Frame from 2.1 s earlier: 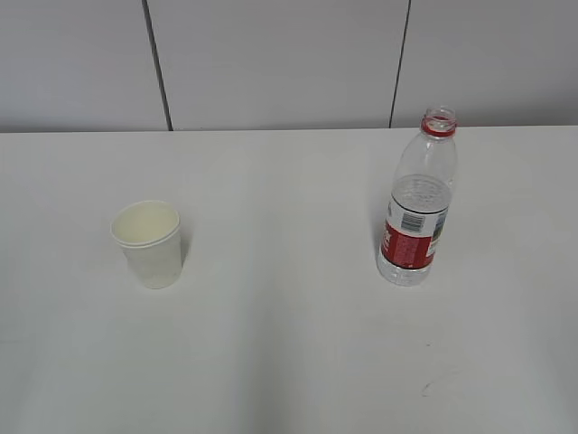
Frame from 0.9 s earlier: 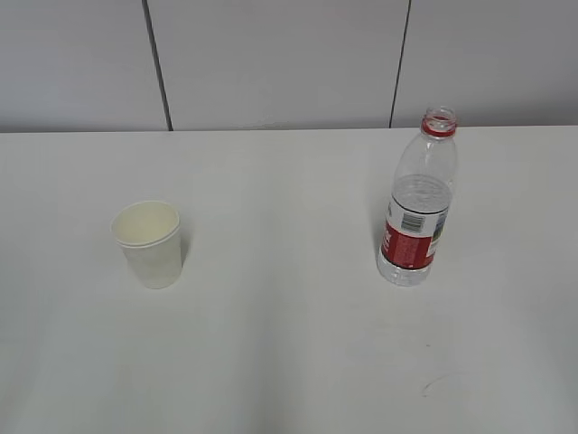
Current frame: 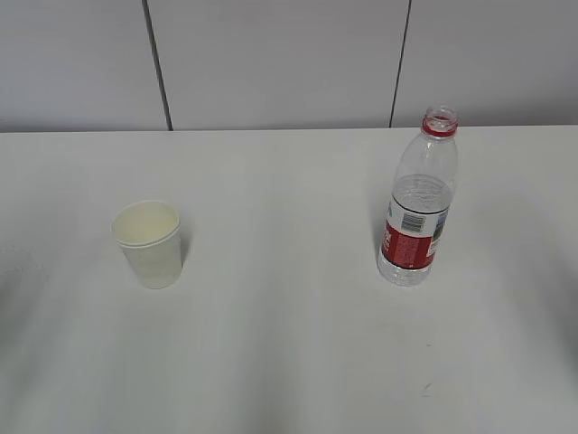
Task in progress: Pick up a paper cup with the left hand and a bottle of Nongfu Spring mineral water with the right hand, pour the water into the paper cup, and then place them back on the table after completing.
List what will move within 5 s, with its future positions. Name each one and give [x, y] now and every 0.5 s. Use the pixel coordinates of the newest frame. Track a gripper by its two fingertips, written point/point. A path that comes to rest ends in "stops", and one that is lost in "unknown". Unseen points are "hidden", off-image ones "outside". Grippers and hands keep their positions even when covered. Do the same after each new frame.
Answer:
robot's left gripper: outside outside outside [27, 253]/[48, 260] [46, 289]/[67, 295] [73, 284]/[109, 300] [114, 259]/[153, 279] [152, 245]/[189, 262] [157, 248]/[182, 258] [160, 249]/[183, 259] [163, 250]/[186, 261]
robot's right gripper: outside outside outside outside outside outside outside outside outside outside [497, 216]/[540, 204]

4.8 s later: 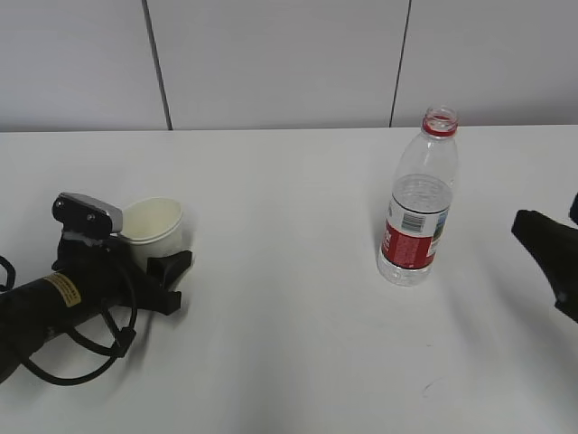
white paper cup: [152, 240] [154, 241] [157, 242] [158, 242] [162, 245] [166, 247] [197, 260] [247, 257] [270, 252] [273, 253] [277, 260]
clear water bottle with red label: [418, 201] [418, 201] [418, 201] [418, 200] [418, 196] [417, 195] [414, 196] [403, 191] [392, 180] [385, 170] [379, 164]
robot's left gripper: [161, 249]/[184, 260] [165, 250]/[187, 262] [166, 251]/[188, 262] [167, 251]/[189, 263] [170, 252]/[192, 265] [174, 255]/[195, 268] [199, 270]/[217, 288] [270, 265]/[286, 288] [277, 251]/[295, 272] [288, 259]/[306, 281] [293, 263]/[311, 287]
robot's right gripper: [522, 218]/[569, 204] [457, 255]/[505, 244] [426, 246]/[470, 231] [407, 227]/[447, 209] [390, 220]/[427, 200] [392, 215]/[419, 199] [393, 216]/[416, 200] [389, 208]/[411, 188] [371, 200]/[390, 173] [372, 184]/[386, 152] [360, 179]/[371, 145]

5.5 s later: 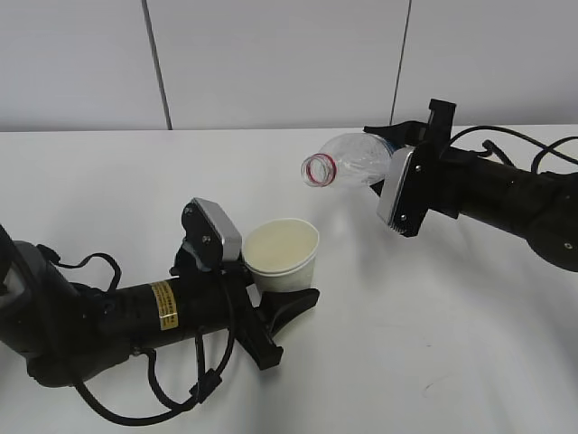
clear water bottle with red label: [373, 157] [368, 151] [367, 148] [366, 146] [365, 144] stops
robot's right gripper: [362, 166]/[371, 132] [365, 158]/[372, 124] [366, 156]/[371, 122] [367, 152]/[371, 119] [367, 147]/[371, 114] stops

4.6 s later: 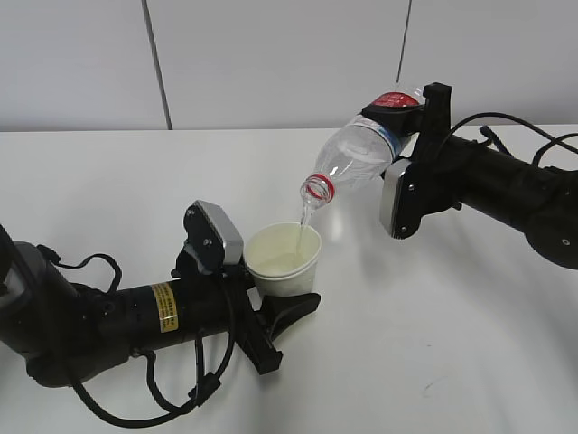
white paper cup: [283, 271] [283, 271] [283, 271] [283, 271] [281, 269] [279, 267] [271, 244] [236, 217] [179, 193] [135, 172] [144, 174]
clear water bottle with red label: [365, 144] [360, 143] [356, 142] [355, 139] [366, 125] [386, 100] [408, 107] [416, 111] [416, 116] stops
robot's left gripper: [293, 277]/[311, 300] [293, 277]/[310, 301] [293, 277]/[310, 301] [293, 277]/[310, 301] [291, 275]/[309, 298] [290, 274]/[308, 296] [286, 254]/[305, 275] [254, 229]/[275, 243] [188, 204]/[210, 213] [147, 180]/[170, 188] [154, 186]/[177, 193]
robot's right gripper: [367, 145]/[371, 113] [365, 144]/[369, 112] [357, 144]/[363, 111] [355, 144]/[365, 110] [350, 137]/[370, 105] [367, 117]/[395, 98] [390, 127]/[419, 118] [394, 127]/[423, 123] [393, 134]/[422, 130] stops

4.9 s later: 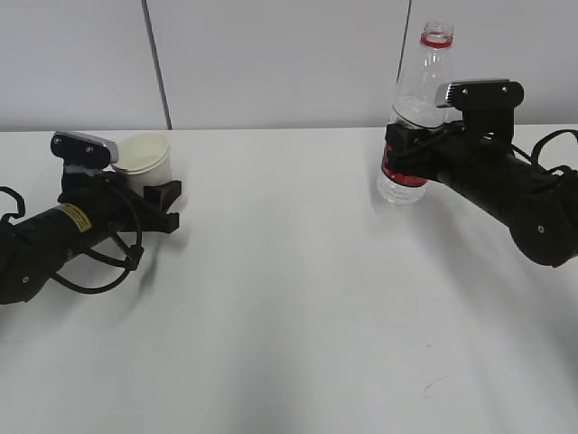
white paper cup: [144, 170] [146, 189] stops
clear water bottle with red label: [416, 118] [416, 118] [416, 118] [416, 118] [416, 118] [414, 128] [407, 150] [405, 151] stops
robot's left gripper: [154, 182]/[177, 189] [155, 201]/[177, 207] [154, 200]/[177, 206] [151, 194]/[182, 203] [143, 191]/[176, 200] [128, 204]/[163, 213] [121, 212]/[157, 222] [120, 209]/[156, 219] [116, 217]/[152, 226] stops
robot's right gripper: [394, 134]/[422, 130] [394, 134]/[422, 130] [394, 134]/[422, 130] [394, 134]/[422, 130] [394, 134]/[422, 131] [392, 143]/[420, 139] [387, 164]/[414, 160] [387, 163]/[413, 160] [380, 165]/[414, 159] [376, 168]/[414, 160] [376, 169]/[414, 162]

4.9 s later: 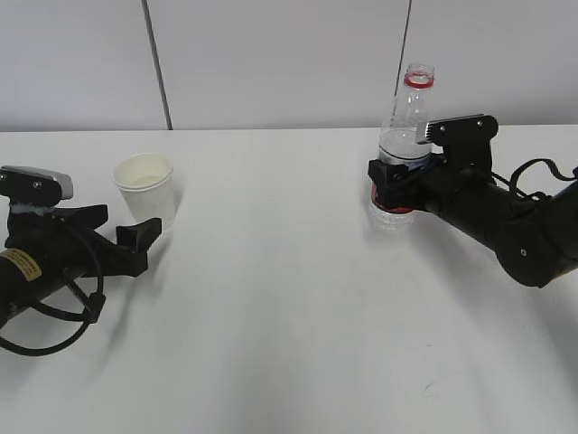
robot's left gripper: [115, 217]/[152, 226] [115, 217]/[152, 226] [115, 217]/[152, 226] [115, 216]/[152, 226] [115, 216]/[151, 226] [109, 219]/[146, 229] [88, 211]/[128, 222] [39, 246]/[85, 253] outside/[6, 291] outside outside
robot's right gripper: [376, 169]/[414, 162] [373, 171]/[411, 162] [371, 173]/[409, 164] [377, 177]/[416, 167] [384, 186]/[425, 176] [400, 193]/[442, 181] [429, 194]/[476, 182] [491, 211]/[546, 203] [537, 241]/outside outside outside

